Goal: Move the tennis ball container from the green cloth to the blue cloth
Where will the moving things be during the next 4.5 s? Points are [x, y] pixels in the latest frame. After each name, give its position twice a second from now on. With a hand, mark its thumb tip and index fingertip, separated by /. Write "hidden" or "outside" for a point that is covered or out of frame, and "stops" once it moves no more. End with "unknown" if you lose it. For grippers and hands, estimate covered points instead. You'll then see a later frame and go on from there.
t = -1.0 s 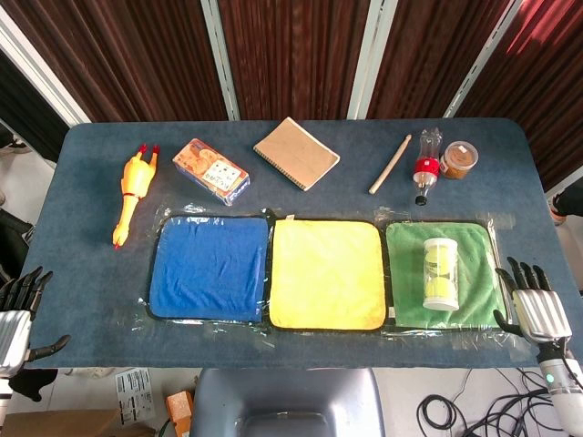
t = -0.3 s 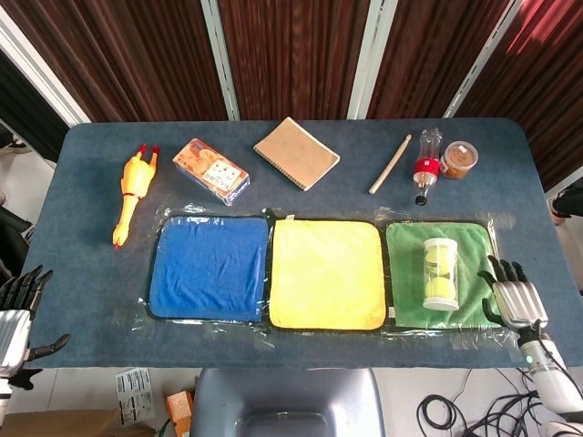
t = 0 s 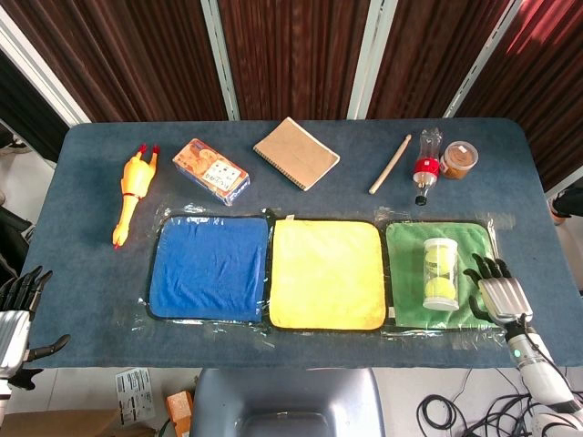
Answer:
clear tennis ball container: [441, 274] [425, 272] [397, 269] [366, 265] [343, 261] [314, 257] [288, 254] [264, 251] [239, 248] [237, 248]
left robot hand: [69, 335]/[52, 271] [67, 336]/[49, 272] [67, 337]/[47, 272] [64, 337]/[43, 272] [62, 337]/[39, 272] stops
right robot hand: [471, 297]/[465, 271] [450, 295]/[442, 269] [422, 291]/[412, 266] [394, 288]/[383, 263] [371, 278]/[359, 253] [343, 275]/[331, 250] [318, 269]/[307, 245] [295, 267]/[285, 241] [285, 265]/[276, 239] [301, 267]/[290, 237]

